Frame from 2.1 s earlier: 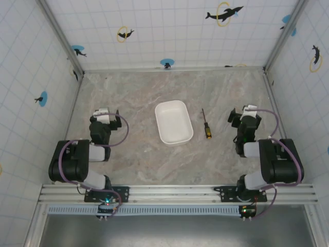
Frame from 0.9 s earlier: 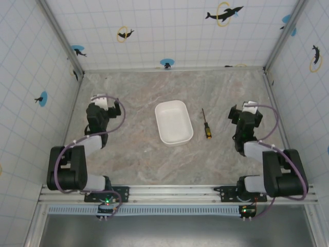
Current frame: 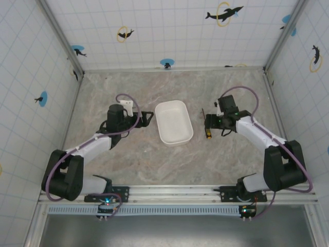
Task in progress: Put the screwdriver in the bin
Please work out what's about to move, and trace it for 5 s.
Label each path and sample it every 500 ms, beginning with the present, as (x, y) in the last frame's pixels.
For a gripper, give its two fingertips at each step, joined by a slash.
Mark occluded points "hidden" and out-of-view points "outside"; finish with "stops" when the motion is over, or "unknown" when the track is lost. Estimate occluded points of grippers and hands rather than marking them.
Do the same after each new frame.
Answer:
black and yellow screwdriver: (206, 125) (206, 125) (206, 125) (207, 122) (203, 115) (184, 98) (176, 116) (176, 123) (175, 126) stops
robot's left gripper: (140, 114)/(153, 114) (139, 114)/(152, 114) (138, 116)/(152, 116) (138, 117)/(151, 117) (138, 117)/(151, 116) (136, 118)/(149, 118) (135, 119)/(149, 118) (134, 120)/(148, 119) (134, 120)/(148, 119) (134, 121)/(148, 119) (130, 117)/(145, 116)
robot's right gripper: (205, 123)/(221, 123) (203, 129)/(216, 129) (204, 131)/(212, 130) (205, 132)/(210, 132) (206, 121)/(210, 121) (181, 109)/(185, 108) (177, 126)/(181, 126) (176, 131)/(180, 131) (175, 133)/(179, 133) (173, 134)/(182, 133) (175, 124)/(186, 121)

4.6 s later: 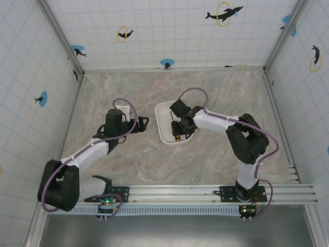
robot's left gripper: (134, 121)/(148, 120) (126, 113)/(142, 113) (97, 104)/(117, 100) (89, 112)/(109, 108) (92, 115)/(111, 112) (98, 116)/(116, 114) (98, 113)/(116, 111) stops
robot's right gripper: (173, 133)/(182, 132) (178, 118)/(189, 114) (226, 100)/(240, 100) (233, 108)/(247, 109) (237, 110)/(250, 113) (237, 110)/(251, 113) stops

